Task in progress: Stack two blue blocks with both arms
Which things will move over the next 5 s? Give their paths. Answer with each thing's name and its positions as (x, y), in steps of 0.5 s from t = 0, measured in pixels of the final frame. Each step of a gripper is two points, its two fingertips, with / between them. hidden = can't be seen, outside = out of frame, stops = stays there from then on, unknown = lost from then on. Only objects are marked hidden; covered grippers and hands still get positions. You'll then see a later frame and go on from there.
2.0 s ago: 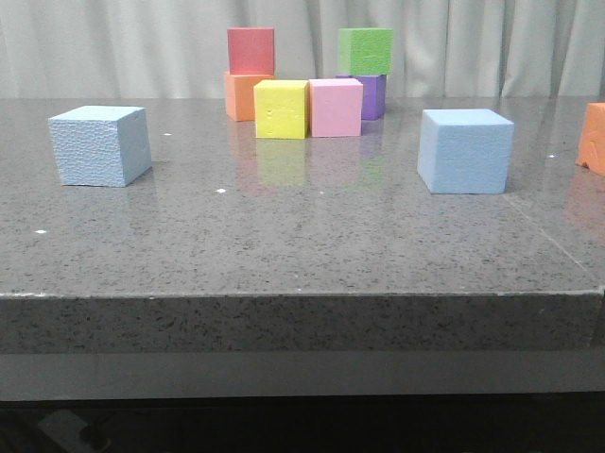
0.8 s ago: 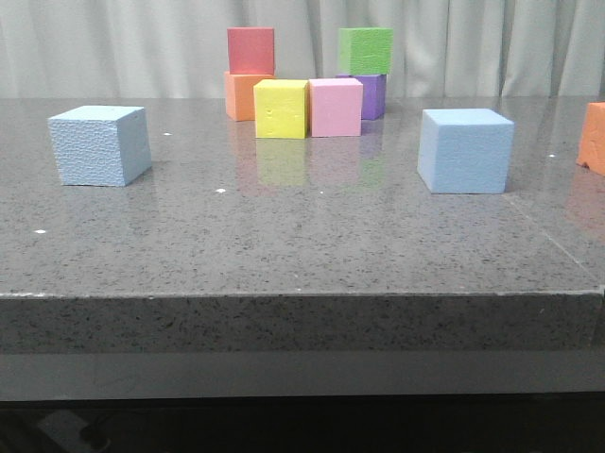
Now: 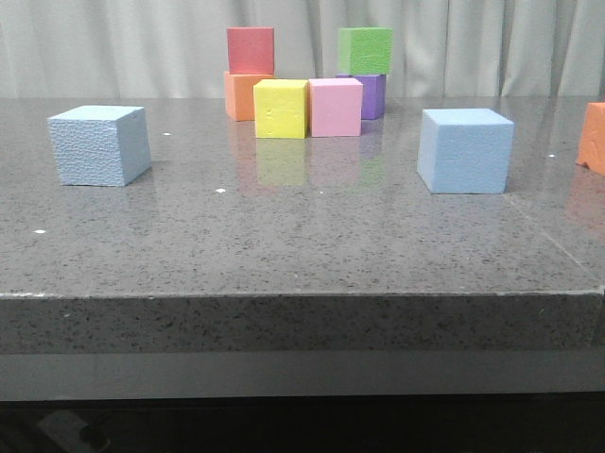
smooth blue block: (465, 151) (465, 151) (465, 151) (465, 151) (465, 151) (465, 151) (465, 151) (465, 151) (466, 151) (467, 152) (405, 149)
robot's right gripper: outside outside outside outside outside outside (478, 21)/(560, 21) (437, 61)/(510, 68) (424, 115)/(492, 119) (429, 124)/(485, 127) (354, 122)/(409, 129)

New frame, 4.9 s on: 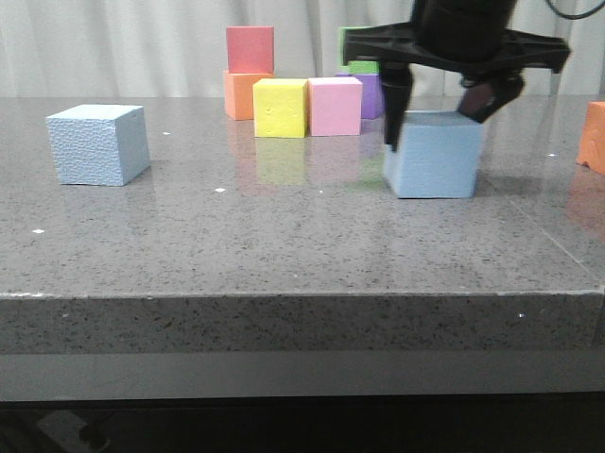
smooth blue block: (434, 154) (332, 135) (327, 118) (323, 102) (318, 88) (316, 120) (313, 151) stops
robot's right gripper: (389, 126)/(444, 131) (296, 106)/(351, 114) (283, 125)/(337, 128) (283, 126)/(339, 129) (282, 55)/(343, 62) (276, 95)/(334, 100) (278, 126)/(337, 127) (268, 84)/(338, 88) outside outside outside

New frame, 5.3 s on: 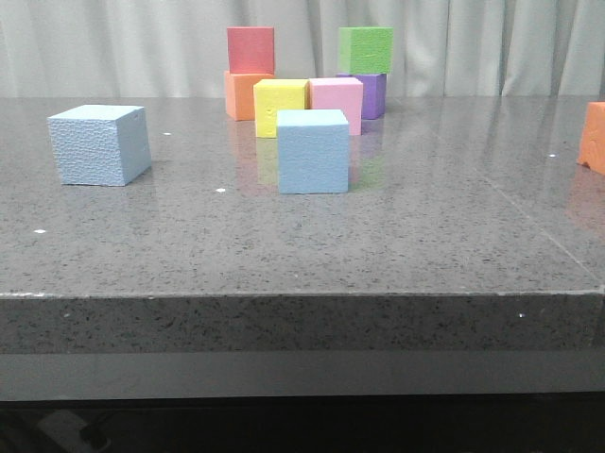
textured blue block: (100, 145) (100, 145) (100, 145) (100, 145) (100, 145) (100, 145) (129, 120) (180, 77) (230, 34) (286, 38) (314, 57)
robot's left gripper: outside outside outside outside (38, 30)/(109, 38) (66, 95)/(133, 103) (81, 141)/(146, 147) (93, 135)/(140, 140) (228, 30)/(252, 43) (294, 20)/(302, 43) (320, 55)/(324, 80)

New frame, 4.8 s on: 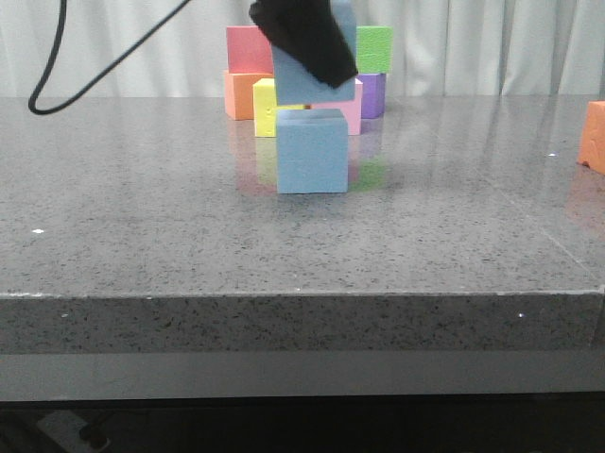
textured blue block: (314, 53) (314, 64) (320, 76) (320, 79) stops
robot's left gripper: (319, 44)/(323, 68) (320, 55)/(324, 80) (320, 52)/(325, 80) (311, 44)/(315, 78) outside outside outside outside outside outside outside

